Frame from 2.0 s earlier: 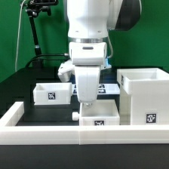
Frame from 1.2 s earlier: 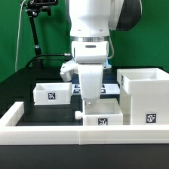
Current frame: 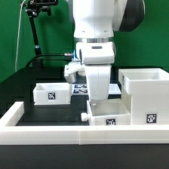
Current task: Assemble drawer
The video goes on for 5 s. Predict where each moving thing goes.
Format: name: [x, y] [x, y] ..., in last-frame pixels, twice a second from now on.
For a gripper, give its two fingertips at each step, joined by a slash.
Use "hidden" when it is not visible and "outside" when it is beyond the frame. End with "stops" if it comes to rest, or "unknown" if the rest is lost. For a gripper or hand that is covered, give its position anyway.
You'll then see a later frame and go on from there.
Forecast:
white drawer with knob: [109, 115] [110, 116] [112, 116] [112, 116] [112, 116] stops
robot gripper: [94, 114]/[93, 111] [99, 114]/[98, 112] [103, 114]/[103, 112] [103, 114]/[103, 112] [102, 114]/[102, 112] [102, 114]/[102, 112] [103, 114]/[103, 111] [102, 114]/[102, 111] [101, 114]/[101, 111] stops

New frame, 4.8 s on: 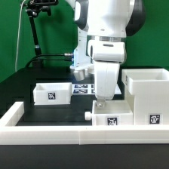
robot gripper: [100, 114]/[100, 111] [100, 114]/[99, 112] [98, 114]/[97, 111] [98, 112]/[97, 110] [97, 112]/[97, 110] [99, 113]/[99, 111] [101, 113]/[101, 111] [102, 113]/[102, 111] [103, 114]/[103, 111] [102, 114]/[101, 112] [100, 114]/[100, 112]

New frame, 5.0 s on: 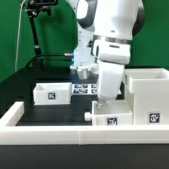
white drawer with knob: [111, 115] [111, 114] [110, 114] [109, 114] [108, 113] [108, 113] [108, 112] [108, 112] [108, 112] [107, 113] [106, 113]
large white drawer housing: [148, 97] [147, 97] [147, 96] [146, 95] stops
robot gripper: [100, 114]/[100, 112] [99, 114]/[99, 112] [98, 114]/[98, 112] [97, 114]/[96, 112] [95, 114]/[94, 111] [95, 113]/[94, 111] [95, 113]/[94, 111] [94, 113]/[94, 111] [94, 113]/[93, 111] [93, 113]/[92, 111] [92, 114]/[91, 111]

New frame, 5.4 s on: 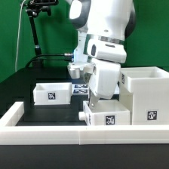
white drawer with knob: [106, 114] [108, 114] [109, 113] [110, 113] stops
robot gripper: [91, 114]/[91, 112] [94, 114]/[94, 111] [97, 113]/[97, 111] [99, 113]/[99, 111] [101, 111]/[100, 109] [102, 110]/[102, 108] [102, 110]/[102, 108] [102, 111]/[102, 109] [101, 111]/[101, 108] [100, 111]/[101, 108] [100, 110]/[100, 108]

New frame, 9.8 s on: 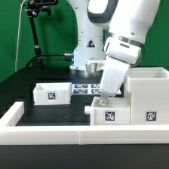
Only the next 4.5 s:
white drawer with knob: [110, 110] [110, 110] [111, 111] [111, 111] [111, 111] [111, 111] [110, 111] [102, 111] [102, 111] [109, 112]
robot gripper: [100, 110]/[100, 107] [100, 110]/[100, 107] [99, 110]/[99, 107] [99, 110]/[99, 107] [99, 109]/[99, 107] [99, 109]/[99, 107] [98, 109]/[99, 107] [90, 110]/[91, 108] [90, 110]/[90, 108] [97, 112]/[96, 110]

